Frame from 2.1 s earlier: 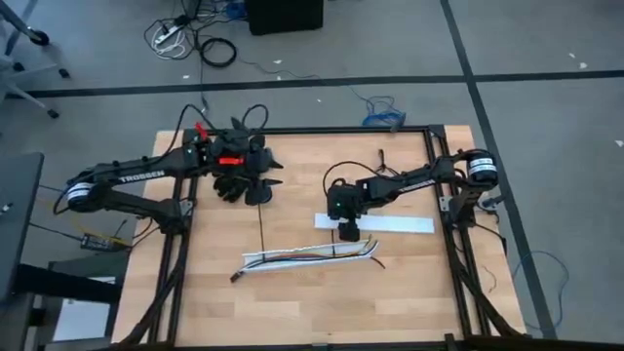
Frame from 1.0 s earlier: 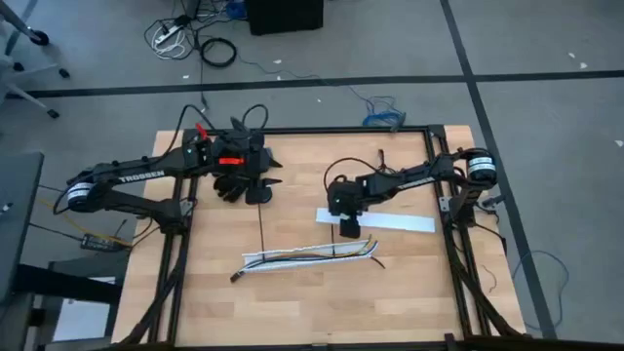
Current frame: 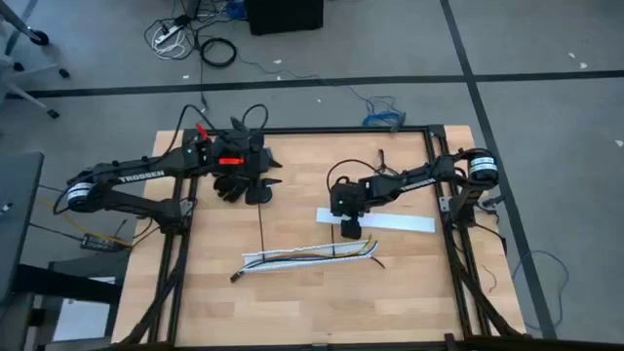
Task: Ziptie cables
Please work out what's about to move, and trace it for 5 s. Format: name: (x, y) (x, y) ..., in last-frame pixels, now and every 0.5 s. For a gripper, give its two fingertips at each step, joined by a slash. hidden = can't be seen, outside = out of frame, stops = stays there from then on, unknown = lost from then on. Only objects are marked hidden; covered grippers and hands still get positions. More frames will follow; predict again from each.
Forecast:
white cable duct cover: (375, 220) (375, 220) (375, 220) (372, 219) (369, 219) (367, 224) (368, 226) (374, 234) (381, 243) (387, 250) (389, 247)
left gripper: (284, 167)/(283, 181) (284, 167)/(283, 181) (284, 167)/(283, 181) (282, 167)/(282, 181) (279, 167)/(279, 182) (278, 167)/(278, 182) (277, 167)/(277, 182) (285, 187)/(284, 202) (295, 212)/(294, 227) (304, 233)/(302, 249) (307, 237)/(303, 255)
right gripper: (347, 210)/(346, 225) (347, 210)/(346, 225) (346, 210)/(345, 226) (344, 209)/(343, 225) (341, 209)/(341, 225) (340, 216)/(340, 232) (342, 217)/(341, 233) (347, 224)/(346, 241) (352, 234)/(351, 250) (357, 241)/(356, 257) (359, 239)/(359, 255)

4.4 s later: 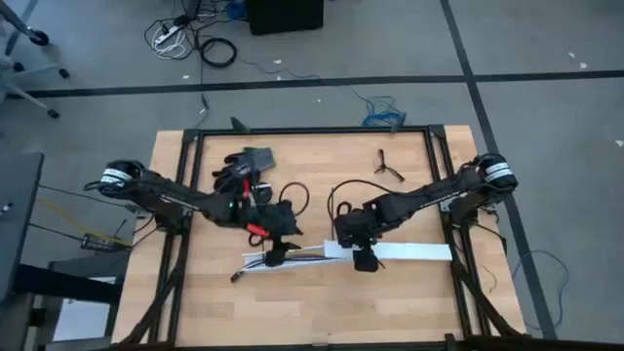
black zip tie: (261, 230) (261, 230) (261, 230) (261, 230) (263, 228) (265, 221) (265, 217) (265, 212) stops
left gripper: (303, 233)/(301, 248) (306, 236)/(303, 254) (309, 239)/(305, 261) (310, 242)/(305, 265) (308, 243)/(304, 266) (306, 244)/(303, 265) (304, 243)/(303, 262) stops

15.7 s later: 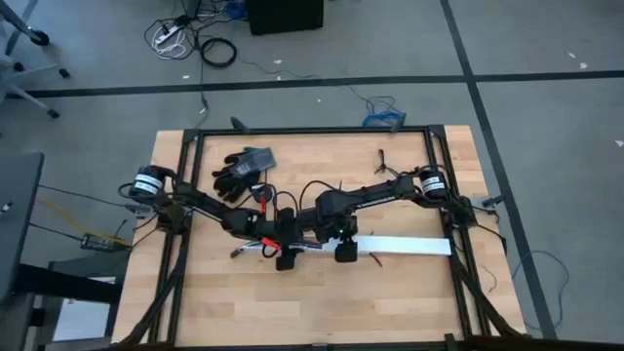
right gripper: (351, 236)/(350, 252) (351, 236)/(350, 252) (351, 236)/(350, 251) (351, 235)/(350, 250) (350, 233)/(350, 249) (350, 232)/(351, 248) (350, 230)/(351, 248) (350, 229)/(351, 249) (349, 227)/(351, 249) (352, 217)/(354, 240) (370, 219)/(373, 241)

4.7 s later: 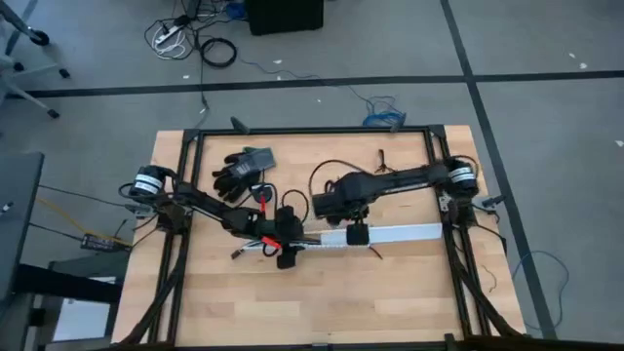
right gripper: (354, 213)/(356, 236) (381, 224)/(384, 245) (387, 225)/(389, 248) (385, 225)/(386, 248) (384, 226)/(384, 247) (384, 226)/(382, 247) (380, 228)/(377, 247) (377, 230)/(374, 247) (376, 231)/(373, 248) (375, 232)/(372, 249) (379, 230)/(376, 254)

